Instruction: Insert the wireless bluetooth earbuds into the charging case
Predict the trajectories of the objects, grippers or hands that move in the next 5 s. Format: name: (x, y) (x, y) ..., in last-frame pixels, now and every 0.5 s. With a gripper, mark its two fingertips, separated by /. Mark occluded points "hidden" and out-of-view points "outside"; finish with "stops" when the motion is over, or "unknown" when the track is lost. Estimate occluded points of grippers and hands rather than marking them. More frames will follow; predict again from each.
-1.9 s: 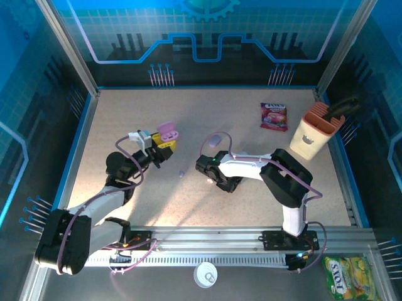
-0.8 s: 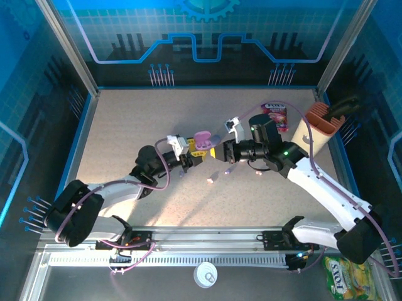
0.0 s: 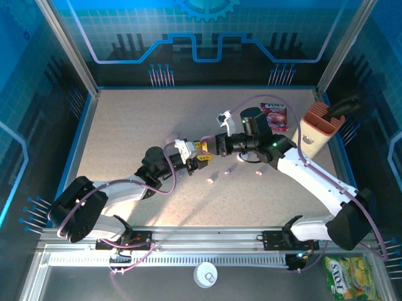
pink earbud charging case: (208, 144) (208, 144) (207, 144) (208, 146) (208, 148) (209, 146) (209, 145) (211, 143) (222, 148) (224, 151) (225, 151)
robot's left gripper: (209, 146)/(213, 154) (208, 146)/(212, 153) (208, 146)/(212, 153) (208, 146)/(212, 153) (207, 149)/(211, 156) (207, 144)/(211, 151) (211, 145)/(214, 152) (210, 141)/(215, 153) (201, 146)/(213, 166) (192, 151)/(207, 167) (198, 141)/(214, 154)
robot's right gripper: (204, 146)/(206, 145) (205, 146)/(208, 146) (206, 146)/(211, 145) (209, 141)/(214, 139) (206, 138)/(211, 137) (215, 143)/(225, 144) (212, 146)/(216, 149) (214, 144)/(215, 146) (227, 148)/(230, 149) (225, 150)/(229, 152) (228, 139)/(238, 142)

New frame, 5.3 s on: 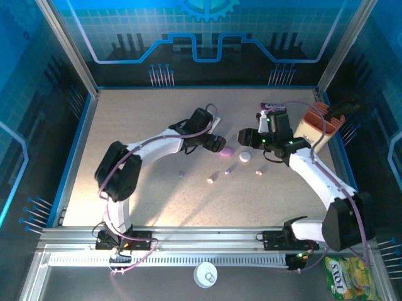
lavender earbud charging case: hidden hidden hidden hidden (217, 144) (219, 146) (221, 147) (223, 145) (228, 138) (231, 134) (231, 134)
robot's left gripper: (205, 134)/(221, 143) (208, 137)/(220, 143) (208, 141)/(216, 145) (208, 142)/(214, 146) (210, 145)/(215, 151) (217, 148)/(220, 155) (217, 149)/(220, 156) (215, 145)/(221, 161) (218, 136)/(226, 153) (225, 131)/(230, 148) (231, 133)/(234, 145)
robot's right gripper: (240, 136)/(251, 138) (252, 145)/(263, 148) (252, 146)/(263, 149) (251, 146)/(261, 149) (243, 144)/(251, 149) (227, 148)/(234, 152) (225, 150)/(228, 152) (226, 146)/(227, 147) (236, 140)/(237, 141) (240, 135)/(239, 137) (239, 135)/(238, 137)

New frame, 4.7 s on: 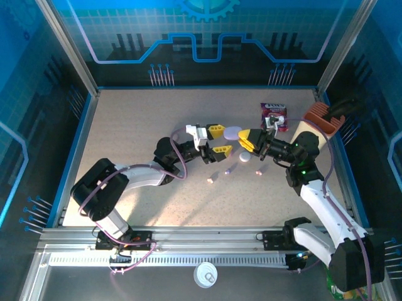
lavender earbud charging case: (232, 133) (231, 134) (231, 135) (231, 135) (230, 135) (231, 137) (227, 143) (225, 149) (223, 148) (221, 145) (218, 142)
robot's left gripper: (228, 131)/(232, 146) (232, 133)/(234, 144) (232, 133)/(234, 144) (232, 133)/(234, 144) (232, 133)/(234, 145) (232, 135)/(234, 144) (228, 143)/(229, 151) (225, 148)/(226, 156) (225, 148)/(226, 156) (225, 150)/(226, 158) (216, 144)/(218, 151)
robot's right gripper: (240, 135)/(239, 137) (238, 135)/(237, 137) (238, 136)/(237, 138) (237, 137)/(237, 139) (237, 137)/(237, 139) (237, 136)/(236, 140) (241, 136)/(248, 136) (227, 157)/(237, 141) (228, 151)/(239, 134) (228, 142)/(242, 127) (246, 139)/(257, 134)

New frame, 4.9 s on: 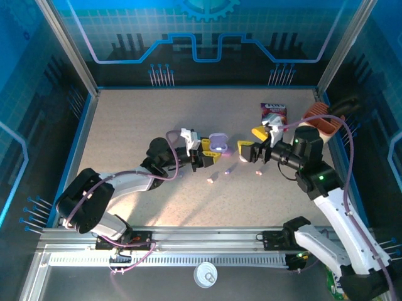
lavender earbud charging case: (219, 142) (215, 141) (212, 140) (209, 139) (209, 139) (209, 140) (209, 140) (209, 140) (209, 141) (208, 143) (209, 146)
lavender earbud: (227, 172) (227, 172) (227, 172) (227, 172) (225, 171) (223, 171) (223, 171) (222, 171) hidden hidden (218, 150)
robot's left gripper: (219, 146)/(221, 153) (211, 142)/(213, 149) (211, 142)/(213, 148) (210, 143)/(213, 149) (210, 143)/(213, 150) (210, 144)/(212, 151) (210, 144)/(212, 151) (210, 144)/(212, 151) (209, 144)/(212, 151) (209, 145)/(211, 152) (209, 149)/(211, 156)
robot's right gripper: (239, 142)/(252, 131) (242, 161)/(250, 167) (230, 168)/(236, 173) (226, 167)/(231, 171) (225, 167)/(228, 170) (224, 167)/(226, 169) (222, 167)/(225, 169) (220, 167)/(222, 169) (227, 161)/(229, 162) (240, 157)/(243, 157) (229, 147)/(231, 147)

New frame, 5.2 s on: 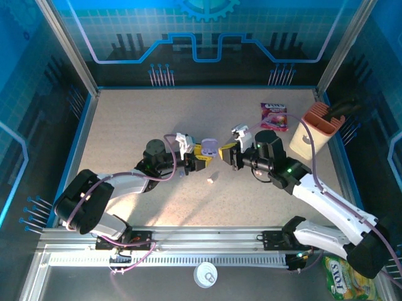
lavender earbud charging case: (209, 147) (210, 150) (210, 148) (193, 135) (175, 125) (171, 125) (171, 126) (171, 126) (172, 127) (181, 133) (190, 138)
lavender earbud: (218, 150) (213, 153) (212, 151) (196, 138) (179, 127) (175, 127) (175, 128) (175, 128) (176, 129) (185, 135) hidden
robot's left gripper: (210, 151)/(212, 158) (210, 154)/(212, 161) (210, 154)/(212, 160) (195, 139)/(198, 145) (175, 127)/(179, 133) (173, 129)/(177, 135) (173, 129)/(177, 134) (173, 130)/(177, 135) (173, 130)/(177, 135) (182, 136)/(187, 142) (192, 144)/(197, 150)
robot's right gripper: (221, 150)/(223, 149) (215, 152)/(216, 151) (212, 155)/(217, 150) (215, 146)/(223, 142) (204, 161)/(212, 163) (180, 167)/(188, 168) (177, 171)/(184, 172) (178, 174)/(182, 174) (179, 174)/(182, 174) (203, 164)/(205, 165) (223, 146)/(226, 147)

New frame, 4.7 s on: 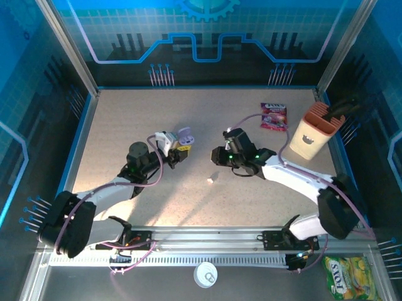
lavender earbud charging case: (185, 137) (193, 139) (200, 142) (204, 144) (204, 144) (205, 145) (204, 149) (204, 146) (205, 145) (208, 146) (219, 157)
lavender earbud: (189, 139) hidden hidden hidden hidden (207, 147) hidden hidden hidden hidden hidden
robot's left gripper: (185, 139)/(190, 145) (198, 147)/(202, 154) (204, 146)/(208, 152) (204, 145)/(208, 152) (204, 144)/(208, 151) (204, 146)/(208, 154) (203, 148)/(207, 155) (205, 144)/(208, 151) (206, 143)/(209, 151) (203, 140)/(210, 155) (188, 149)/(202, 166)
robot's right gripper: (213, 156)/(216, 156) (219, 142)/(222, 142) (207, 143)/(210, 142) (202, 145)/(205, 144) (201, 145)/(208, 143) (208, 136)/(214, 135) (203, 143)/(207, 142) (212, 144)/(221, 145) (205, 145)/(209, 148) (212, 143)/(213, 144) (222, 153)/(225, 155)

